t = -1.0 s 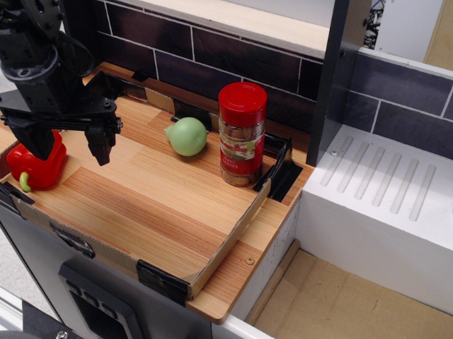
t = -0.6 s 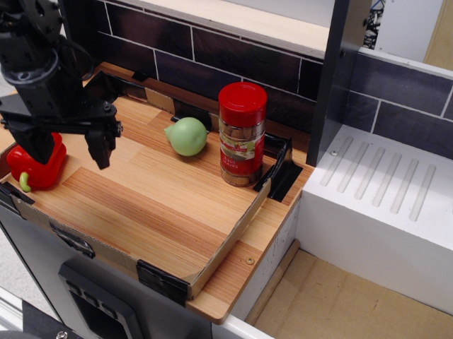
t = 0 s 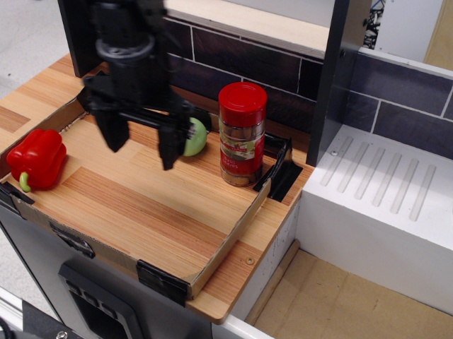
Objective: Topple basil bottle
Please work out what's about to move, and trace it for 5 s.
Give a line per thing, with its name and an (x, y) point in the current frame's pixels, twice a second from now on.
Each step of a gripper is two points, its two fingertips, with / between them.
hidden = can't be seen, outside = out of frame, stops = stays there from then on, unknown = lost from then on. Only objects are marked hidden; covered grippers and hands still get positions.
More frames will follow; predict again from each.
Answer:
basil bottle with red cap: (242, 134) (242, 134) (243, 133) (251, 130) (256, 128) (255, 130) (241, 137) (233, 163) (230, 184) stops
black robot gripper: (115, 150)/(168, 169) (164, 137)/(214, 161) (185, 119)/(239, 142) (207, 113)/(259, 136) (219, 106)/(270, 130) (224, 107)/(271, 131) (208, 129)/(251, 152) (176, 183)/(218, 215) (168, 220)/(205, 252) (158, 218)/(200, 245) (146, 166)/(202, 185)

